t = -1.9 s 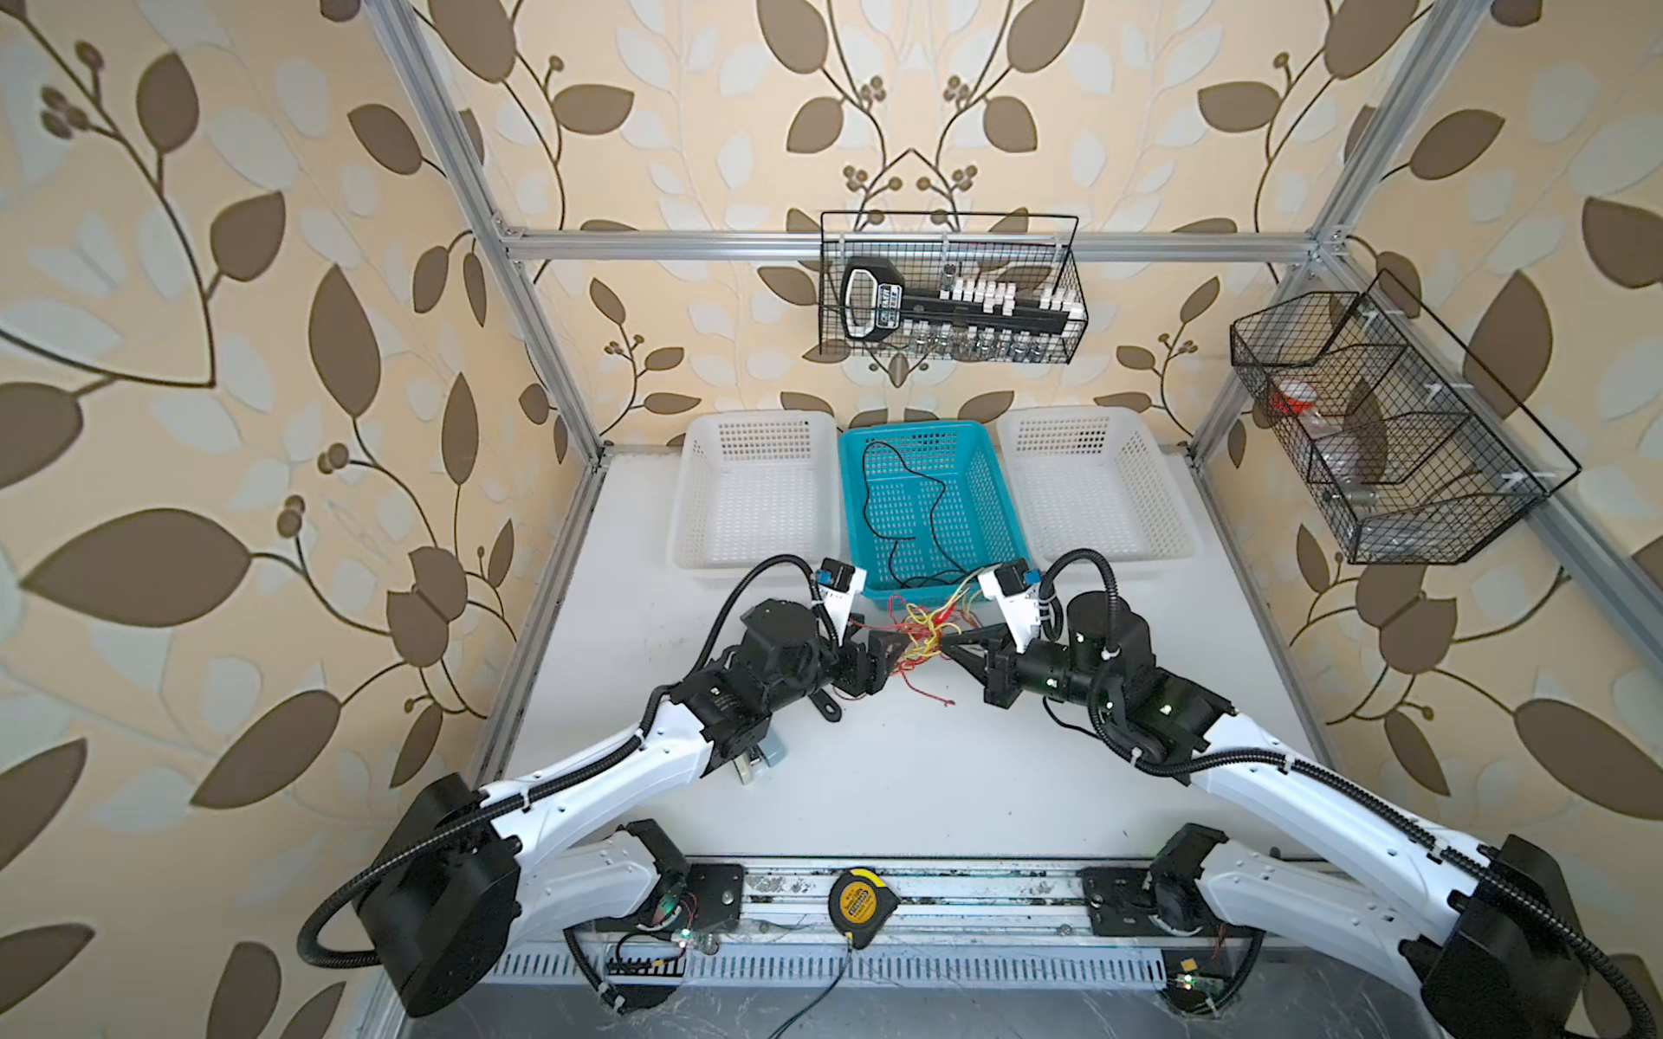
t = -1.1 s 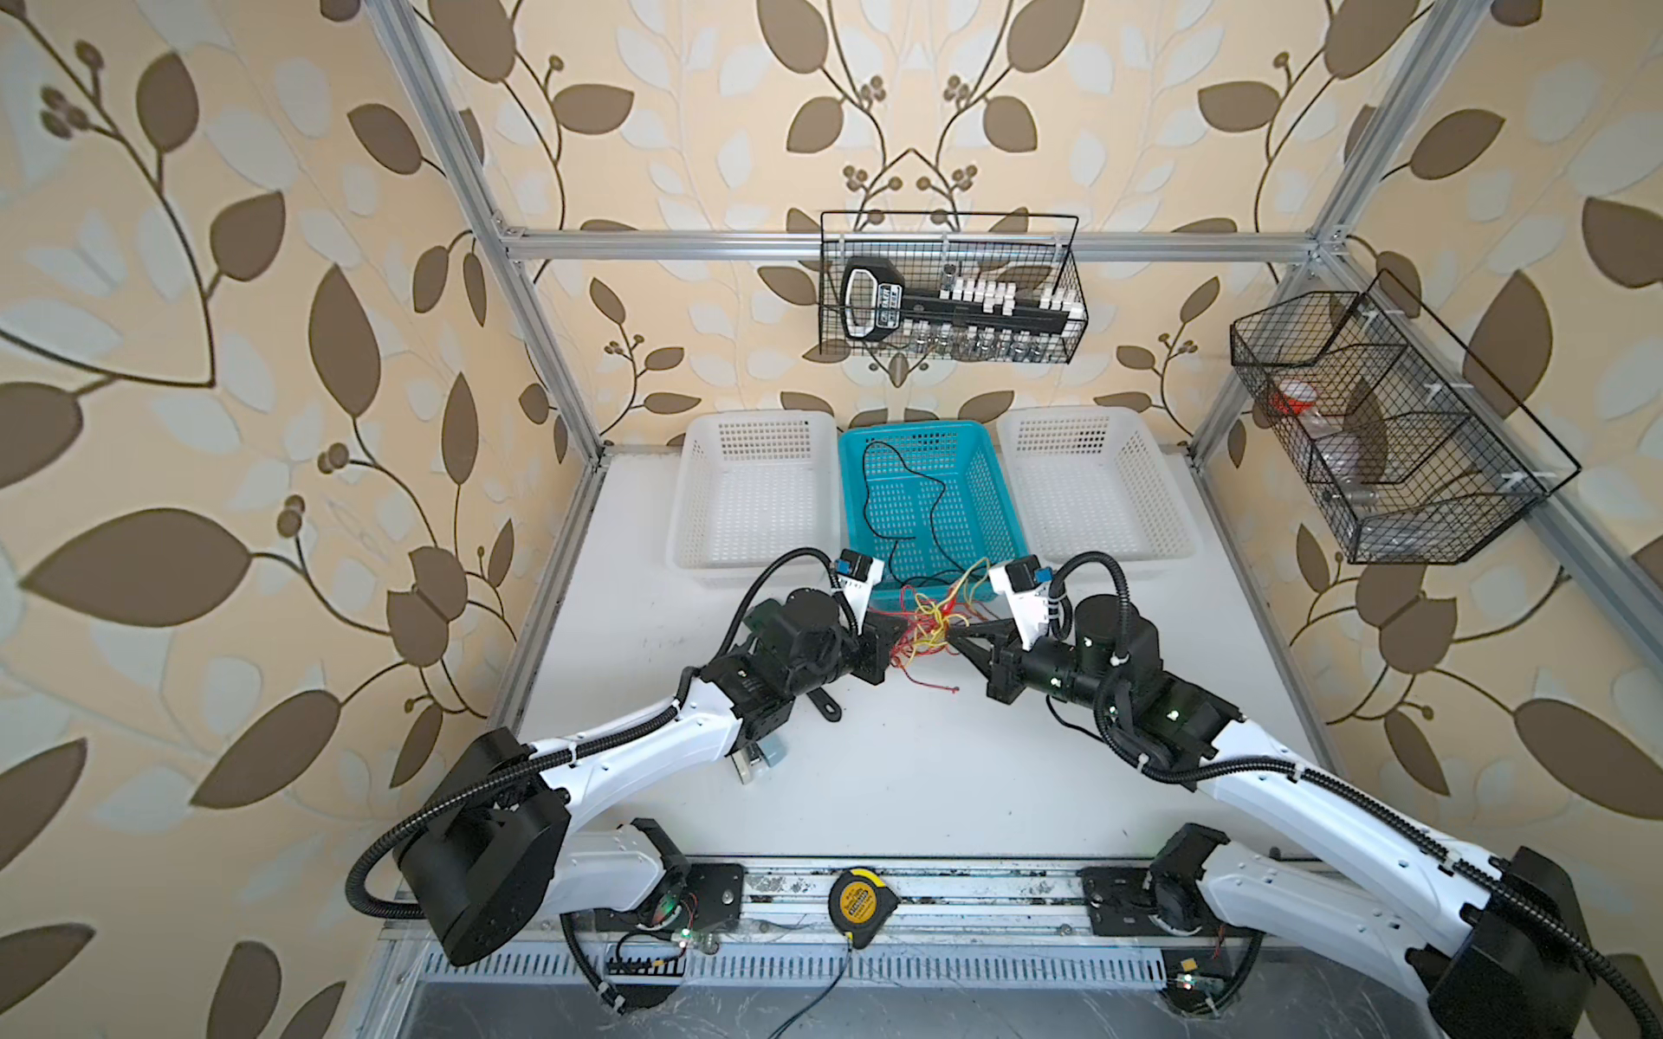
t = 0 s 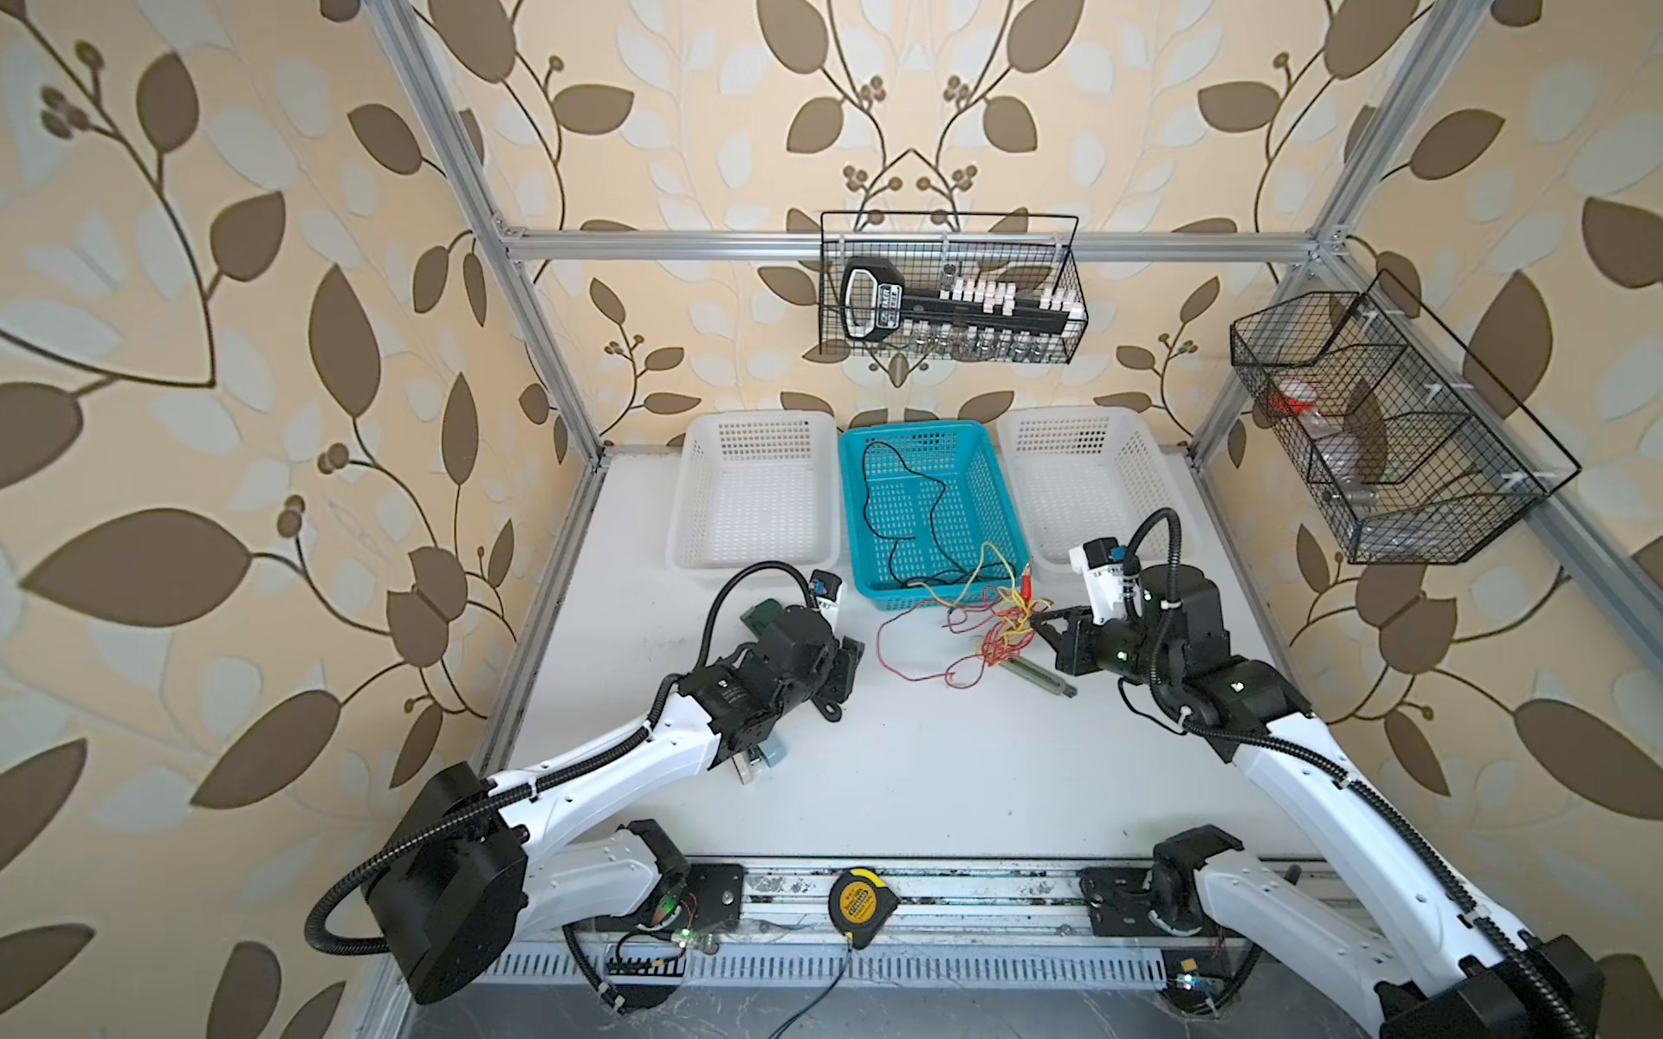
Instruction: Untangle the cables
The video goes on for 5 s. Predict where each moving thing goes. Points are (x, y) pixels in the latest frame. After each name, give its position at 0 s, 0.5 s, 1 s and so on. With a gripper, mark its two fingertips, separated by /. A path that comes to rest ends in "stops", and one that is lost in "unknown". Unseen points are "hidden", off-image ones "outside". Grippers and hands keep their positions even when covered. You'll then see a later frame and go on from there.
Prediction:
red cable: (977, 642) (977, 640) (948, 644) (936, 649) (935, 645) (933, 644) (930, 647) (929, 651) (922, 677) stops
red cable: (998, 629) (992, 627) (961, 631) (942, 626) (941, 624) (939, 623) (935, 626) (936, 628) (938, 642) stops
yellow cable: (998, 597) (998, 593) (969, 597) (942, 595) (941, 592) stops
yellow cable: (1011, 618) (1001, 616) (969, 618) (942, 618) (938, 616) stops
left gripper: (850, 639)/(865, 647) (866, 633)/(886, 639) (899, 629)/(922, 636) (936, 631)/(959, 653) (928, 626)/(947, 642) (928, 624)/(946, 640) (928, 624)/(946, 639) (930, 630)/(947, 642) (930, 641)/(938, 646) stops
right gripper: (1032, 616)/(1029, 621) (1023, 609)/(1021, 615) (988, 615)/(985, 620) (956, 618)/(953, 623) (951, 613)/(949, 619) (947, 615)/(944, 620) (941, 616)/(938, 621) (941, 616)/(938, 621) (942, 614)/(939, 623) (955, 610)/(948, 623) (963, 618)/(953, 631)

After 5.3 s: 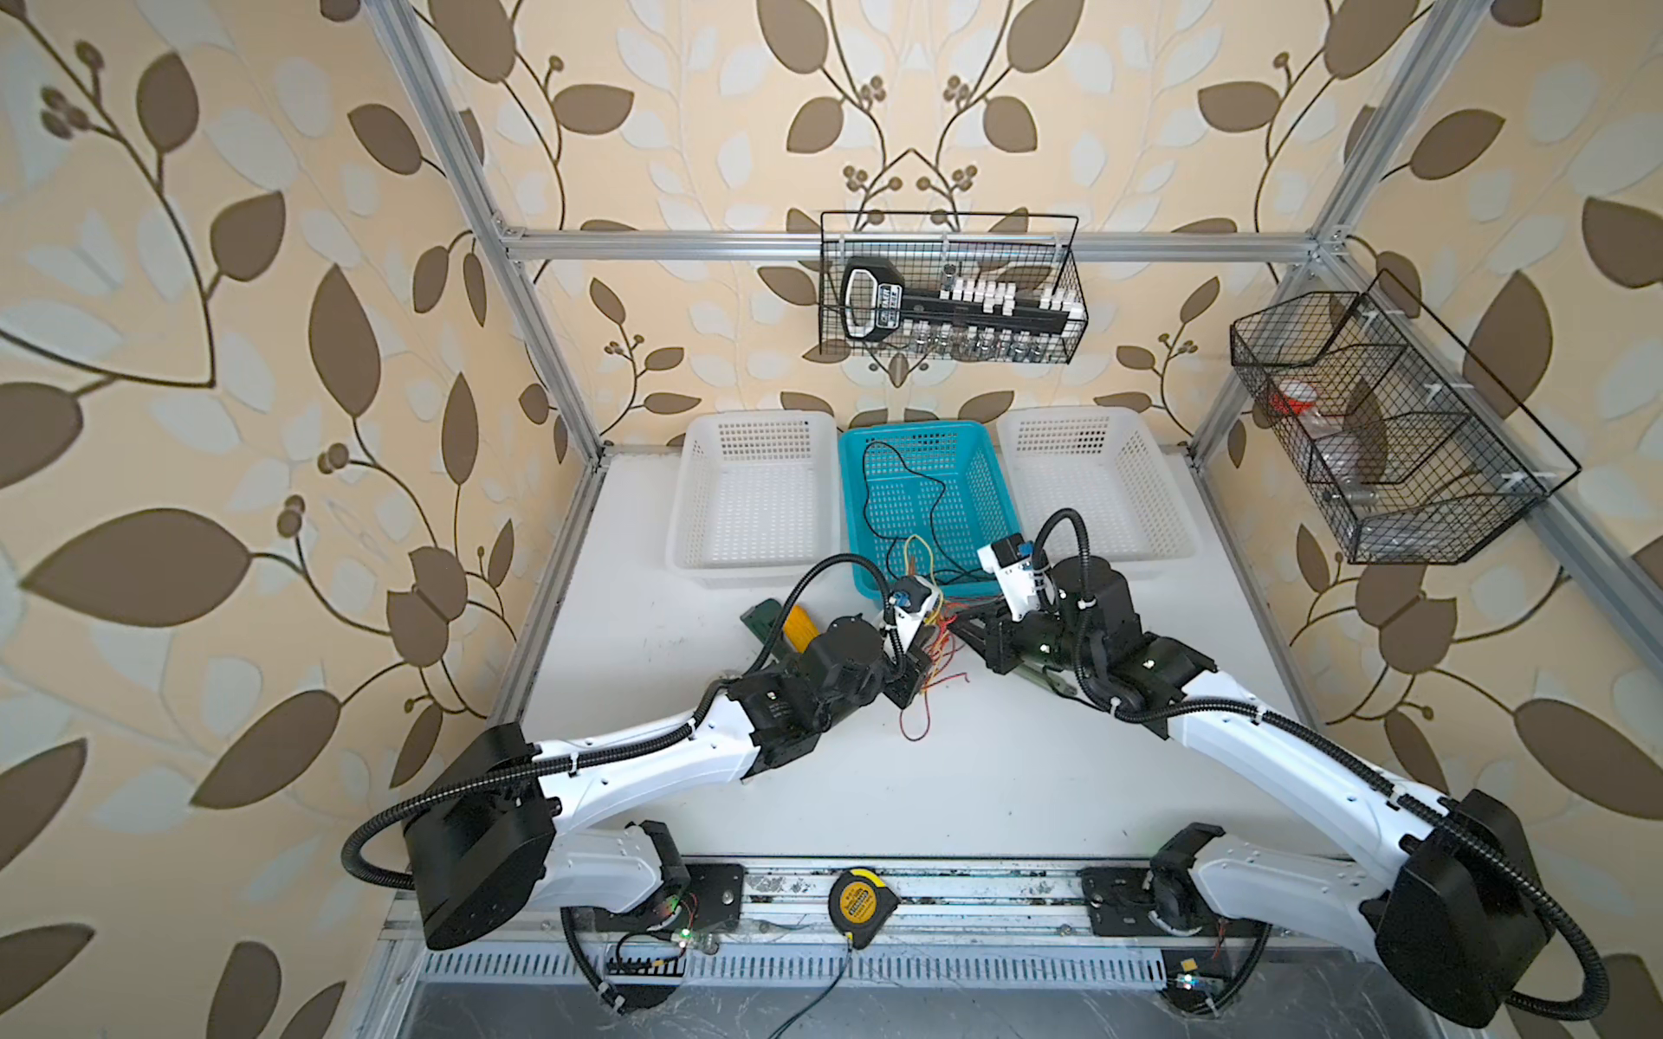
red cable: (925, 675) (913, 678) (900, 680) (906, 682) (910, 675) (913, 668) (906, 665) (892, 666) (889, 672) stops
red cable: (935, 642) (927, 643) (918, 644) (925, 646) (929, 645) (934, 645) (943, 644) (948, 647) (938, 659) (948, 693) (952, 700)
yellow cable: (922, 595) (911, 600) (900, 605) (904, 610) (899, 609) (893, 608) (886, 619) (879, 631) (884, 637) (892, 656) (894, 675)
yellow cable: (925, 623) (913, 628) (900, 633) (897, 638) (886, 641) (875, 643) (863, 647) (856, 648) (865, 645) (874, 642) (881, 644)
left gripper: (925, 634)/(933, 639) (909, 638)/(916, 641) (892, 641)/(900, 644) (886, 645)/(894, 647) (864, 641)/(872, 644) (843, 638)/(851, 640) (813, 638)/(821, 640) (801, 635)/(809, 637) (826, 627)/(834, 630) (840, 626)/(848, 629) (847, 622)/(855, 625)
right gripper: (956, 613)/(946, 626) (965, 622)/(952, 635) (974, 631)/(958, 644) (967, 630)/(954, 644) (985, 628)/(975, 640) (1003, 627)/(997, 636) (1022, 627)/(1017, 635) (1027, 631)/(1022, 639) (1005, 626)/(994, 636) (1015, 594)/(994, 603) (987, 609)/(967, 621)

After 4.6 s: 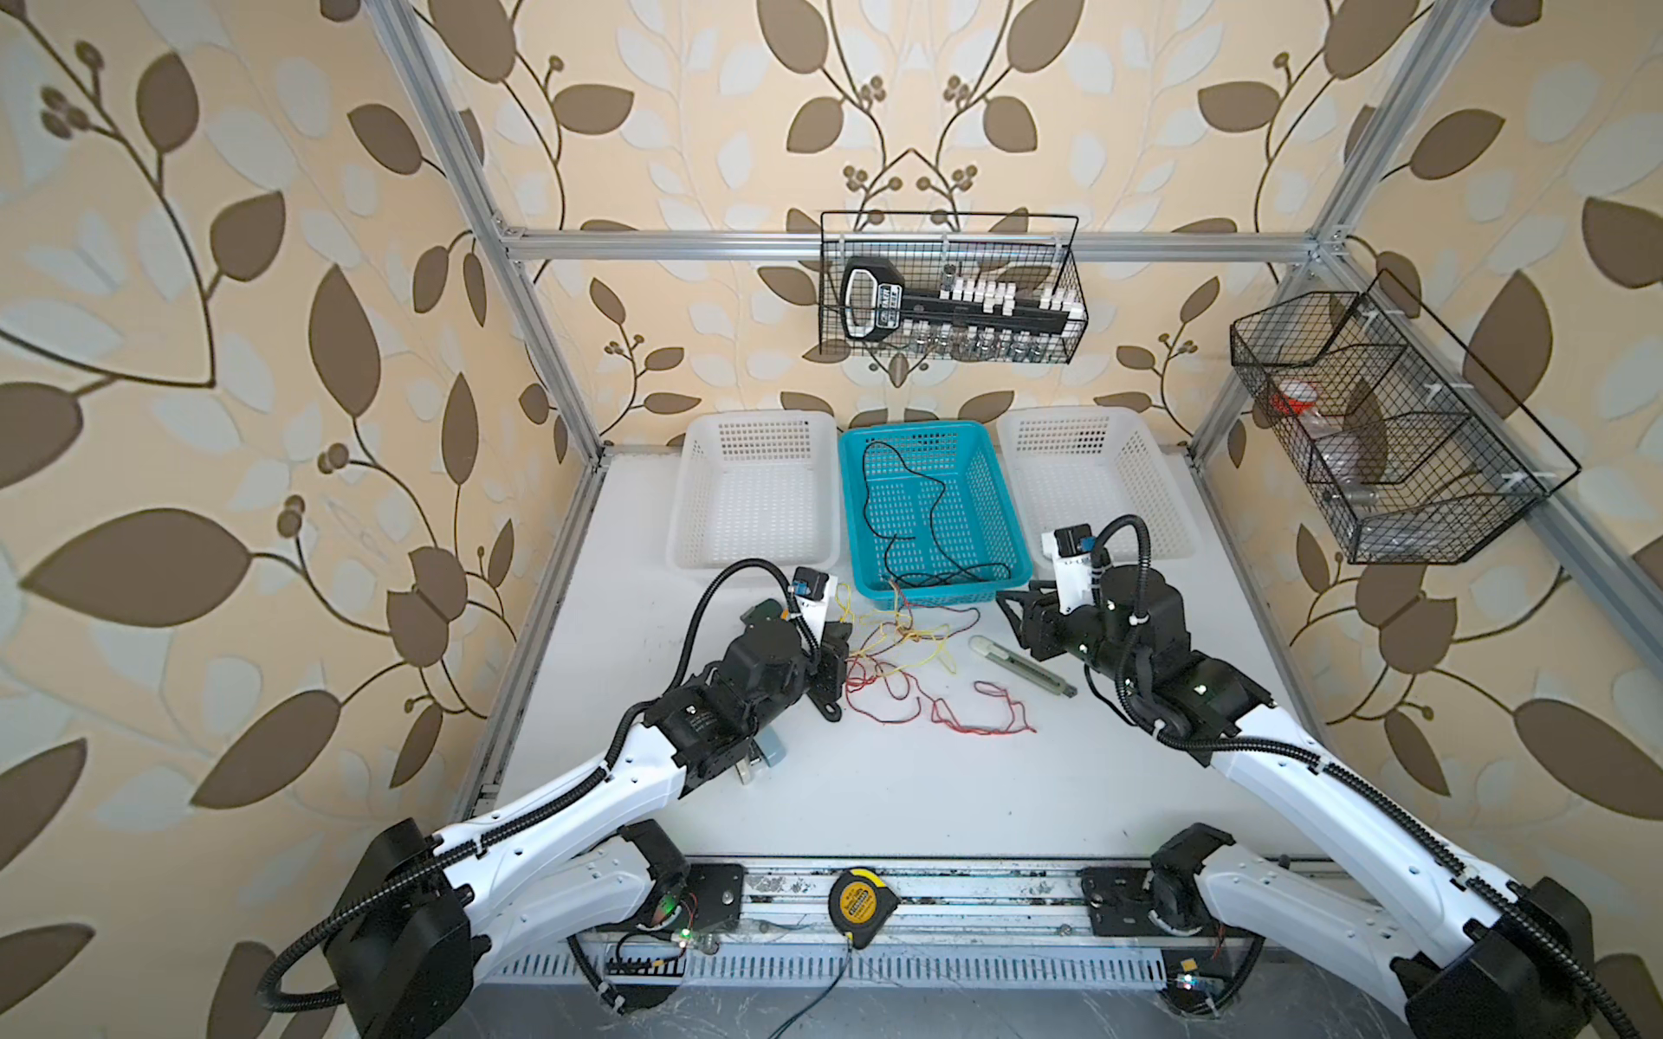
red cable: (951, 701) (953, 700) (956, 699) (954, 699) (948, 688) (943, 686) (941, 681) (963, 652) (994, 602) (1004, 565) (983, 556)
yellow cable: (894, 660) (894, 679) (897, 691) (907, 720) (909, 722) (909, 722) (925, 713) (970, 660) (1019, 606) (1034, 576) (1004, 572)
right gripper: (1019, 587)/(995, 595) (980, 615)/(959, 627) (956, 636)/(938, 652) (954, 649)/(943, 662) (969, 639)/(954, 652) (956, 682)/(946, 693) (972, 682)/(966, 689) (1031, 638)/(1026, 643) (1079, 591)/(1075, 596) (1077, 579)/(1075, 584) (1046, 588)/(1044, 593)

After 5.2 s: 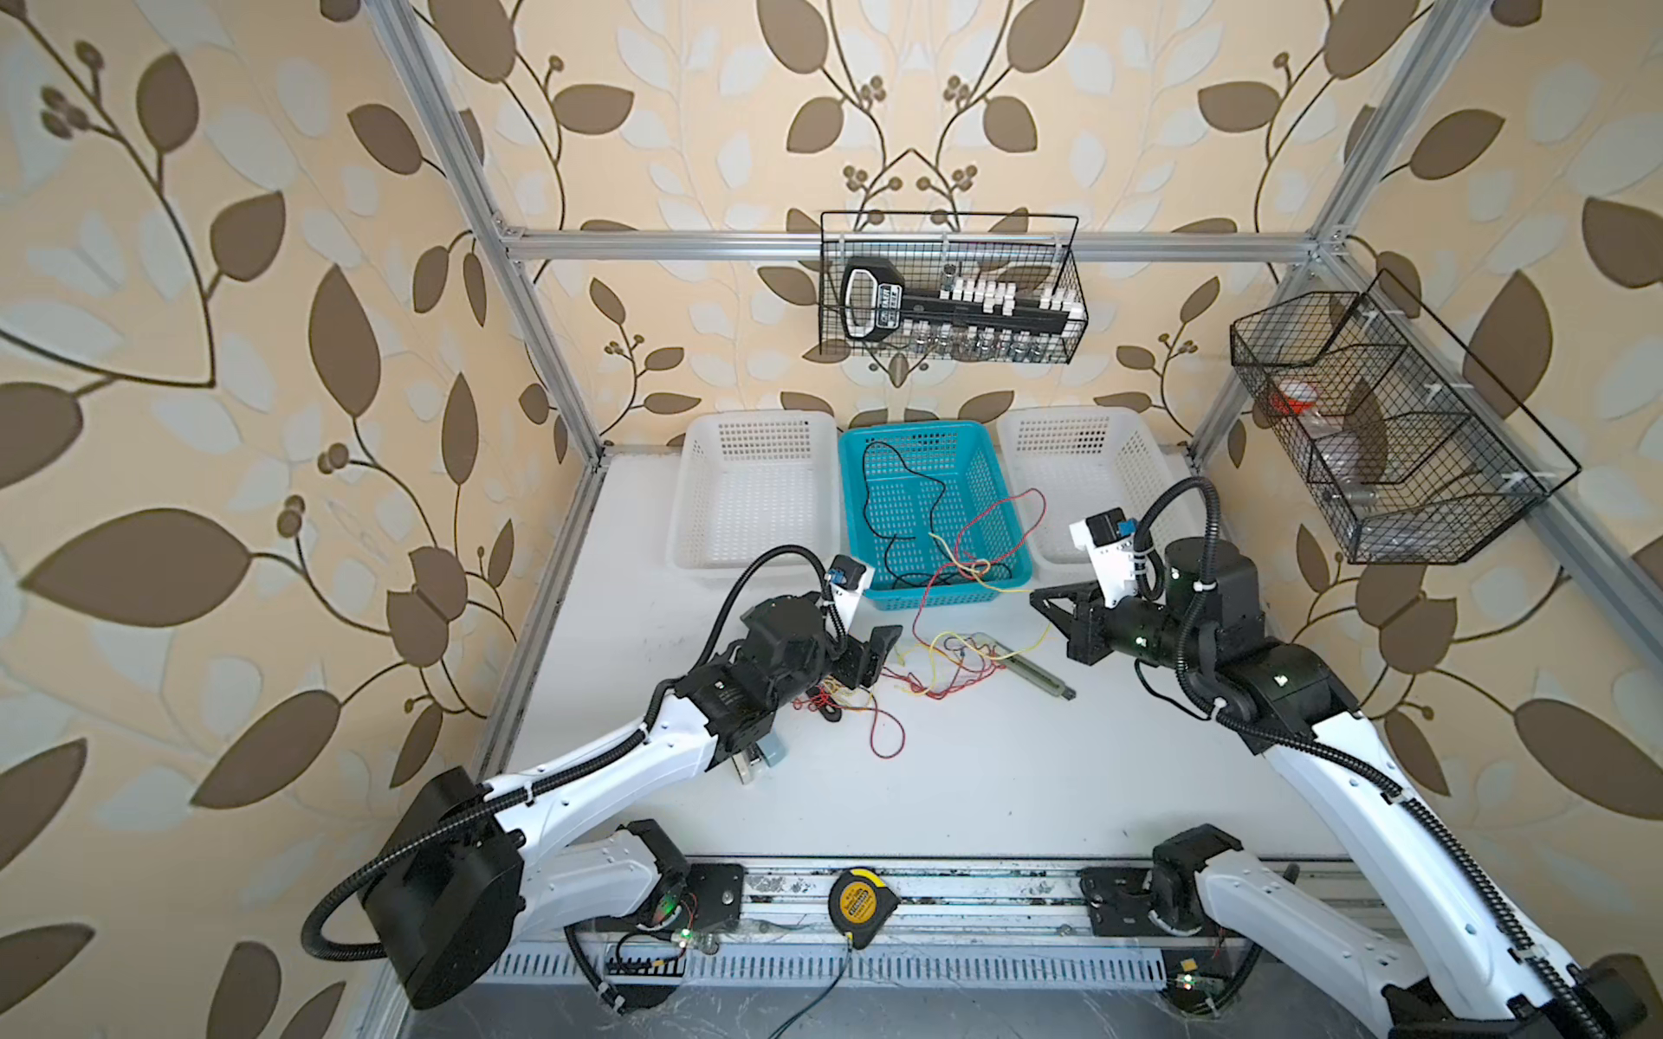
red cable: (969, 556) (961, 538) (946, 532) (934, 557) (922, 578) (906, 585) (892, 593) (895, 621) (888, 635) stops
yellow cable: (985, 577) (964, 577) (985, 571) (1027, 574) (1064, 578) (1082, 582) (1075, 585) (1021, 592) (985, 601) (967, 593) (967, 588)
left gripper: (876, 626)/(902, 629) (907, 603)/(930, 608) (907, 577)/(915, 579) (848, 582)/(855, 584) (791, 589)/(799, 589) (750, 595)/(758, 595) (743, 597)/(751, 597) (780, 597)/(793, 597) (828, 593)/(849, 594) (891, 585)/(913, 592) (913, 590)/(927, 602)
right gripper: (1032, 592)/(1029, 597) (1008, 595)/(1006, 600) (1032, 577)/(1029, 582) (1079, 569)/(1077, 575) (1122, 565)/(1119, 570) (1141, 569)/(1138, 575) (1138, 570)/(1135, 576) (1077, 567)/(1074, 572) (1046, 570)/(1044, 576) (1032, 564)/(1029, 569) (1031, 558)/(1029, 564)

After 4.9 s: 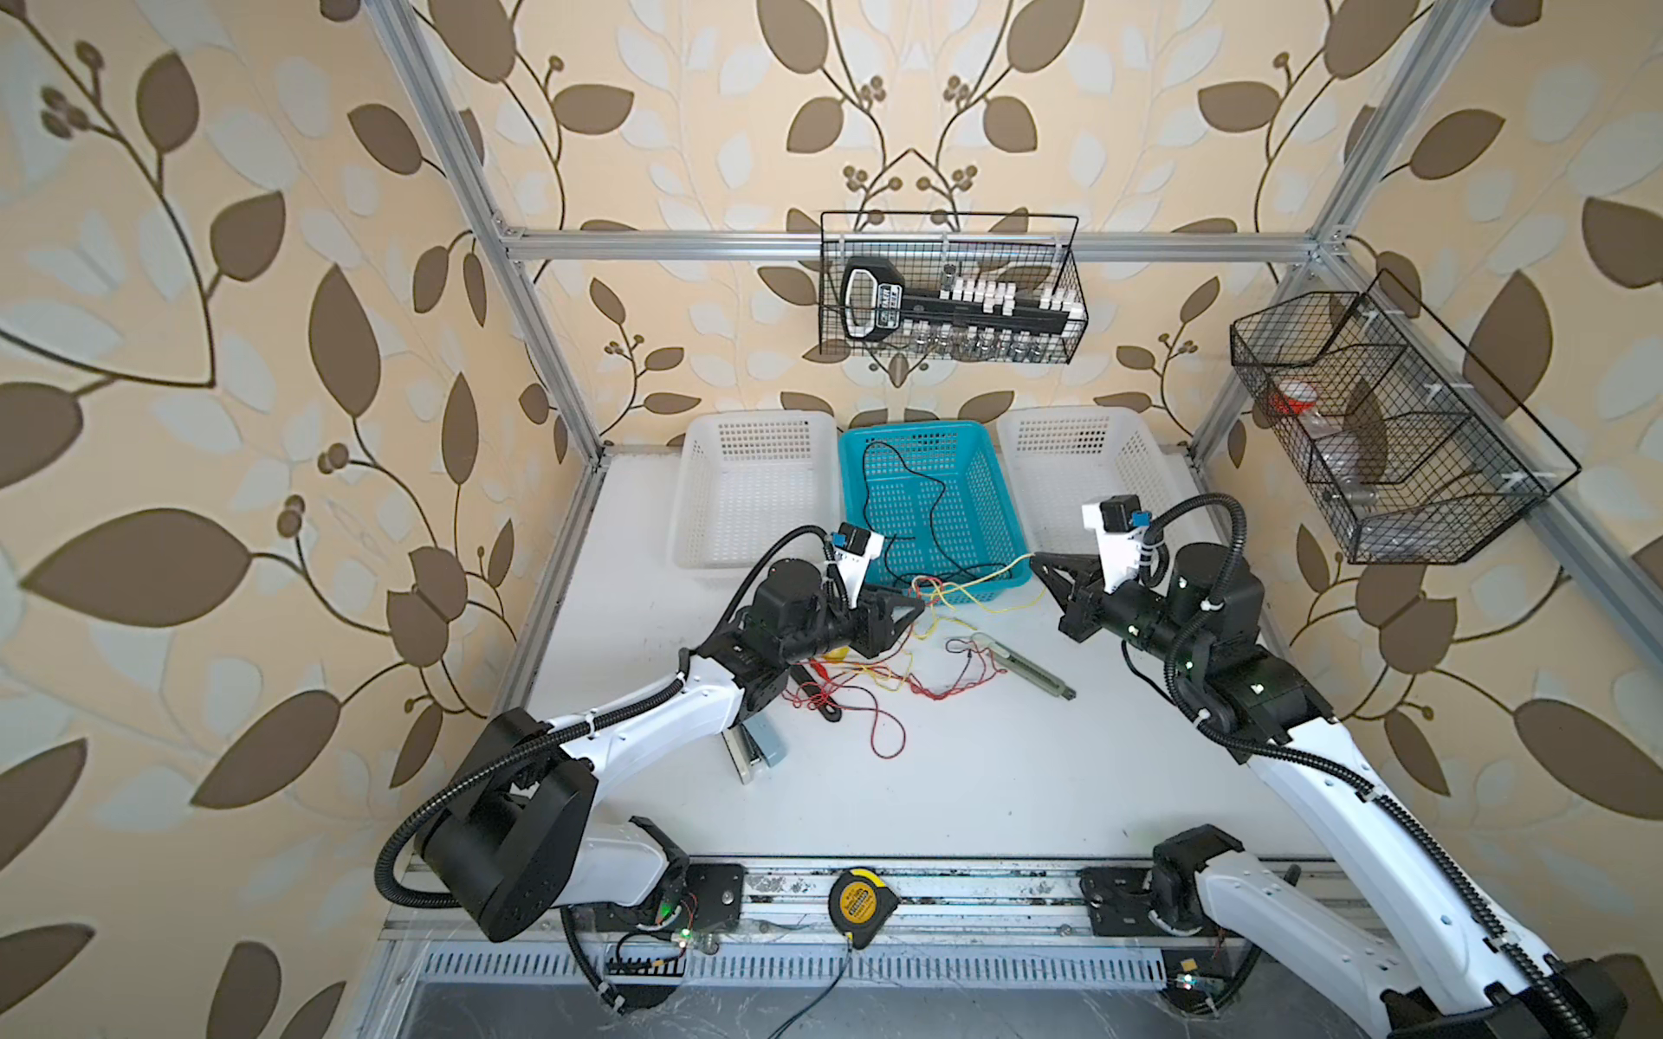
red cable: (878, 642) (878, 642) (878, 642) (877, 642) (869, 648) (846, 666) (808, 696) (820, 679) (828, 674) (834, 669) (842, 661)
yellow cable: (967, 587) (969, 592) (972, 587) (972, 586) (970, 581) (947, 579) (959, 597) (944, 624) stops
left gripper: (912, 590)/(928, 603) (915, 590)/(925, 600) (922, 590)/(933, 603) (930, 596)/(935, 603) (926, 601)/(930, 606) (915, 605)/(918, 610) (920, 626)/(922, 631) (930, 624)/(932, 629) (930, 614)/(933, 620) (930, 601)/(933, 606) (923, 589)/(925, 594)
right gripper: (1032, 556)/(1029, 561) (1029, 569)/(1026, 574) (1034, 561)/(1032, 566) (1033, 554)/(1030, 560) (1040, 551)/(1032, 559) (1044, 568)/(1022, 585) (995, 597)/(972, 610) (961, 602)/(943, 620) (952, 603)/(942, 614) (955, 598)/(952, 606) (958, 594)/(955, 602)

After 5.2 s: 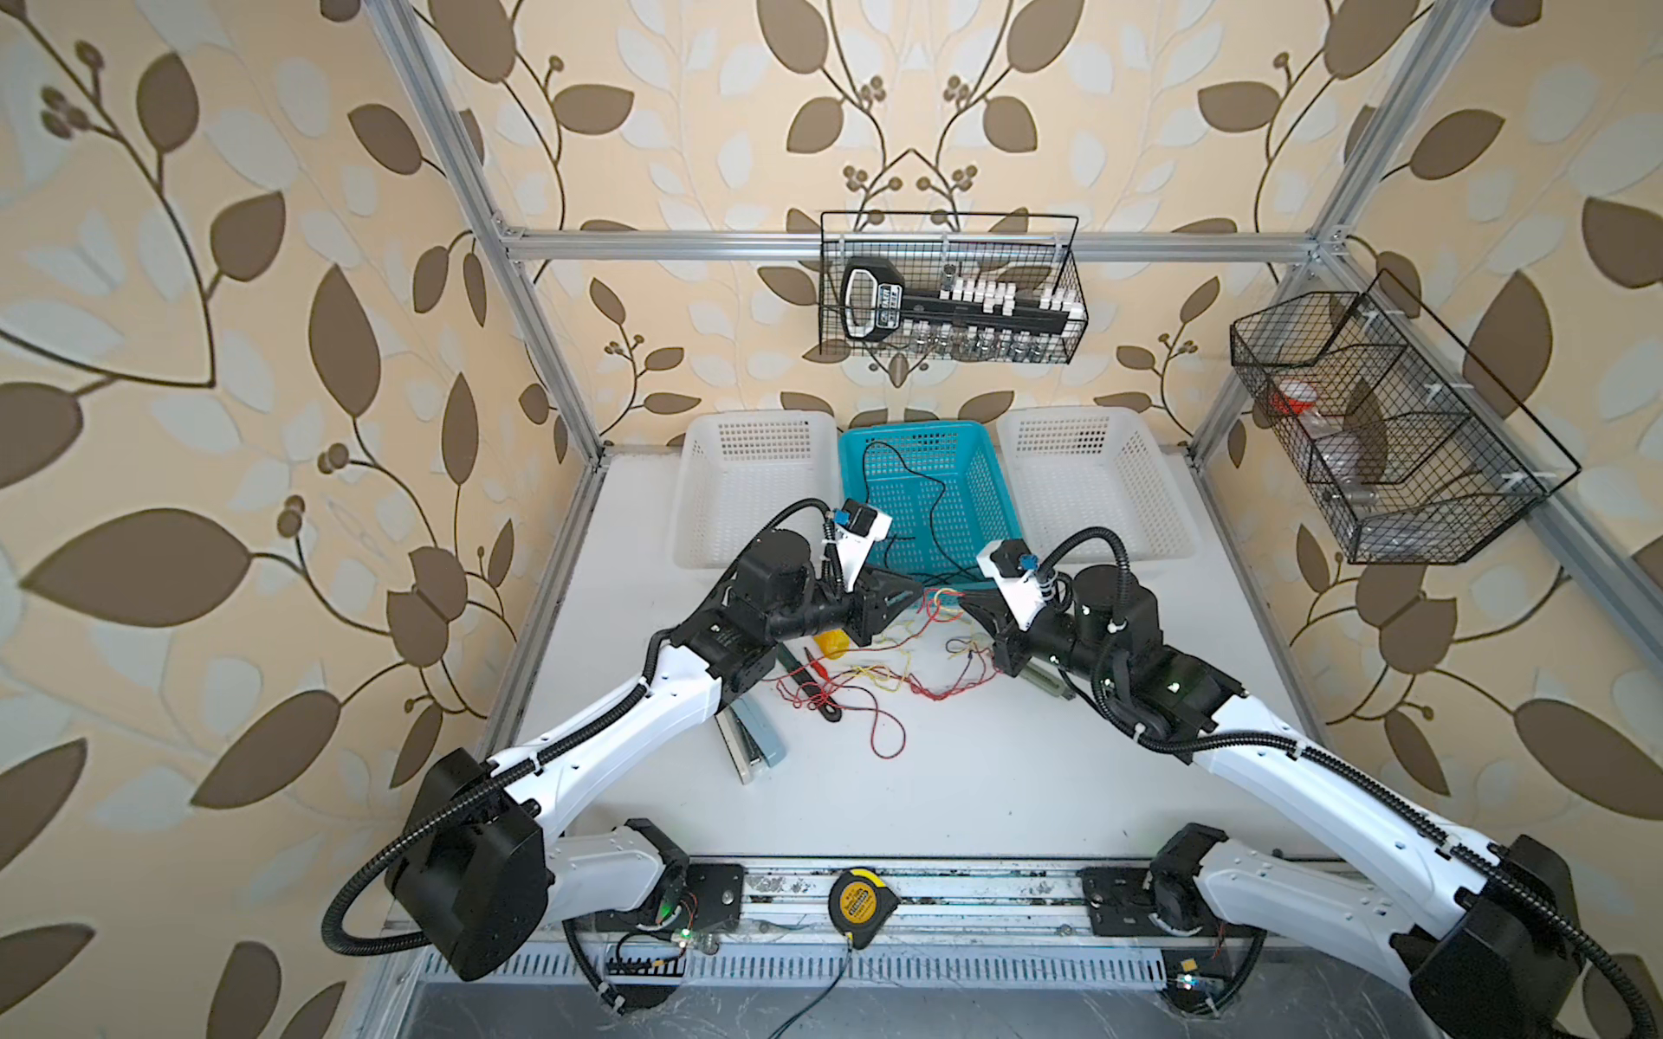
right gripper: (959, 592)/(956, 600) (961, 594)/(957, 602) (962, 596)/(958, 603) (964, 597)/(959, 605) (957, 604)/(950, 615) (952, 604)/(943, 616) (952, 597)/(941, 610) (953, 590)/(941, 608) (963, 595)/(948, 611) (954, 605)/(938, 621) (946, 613)/(930, 629)

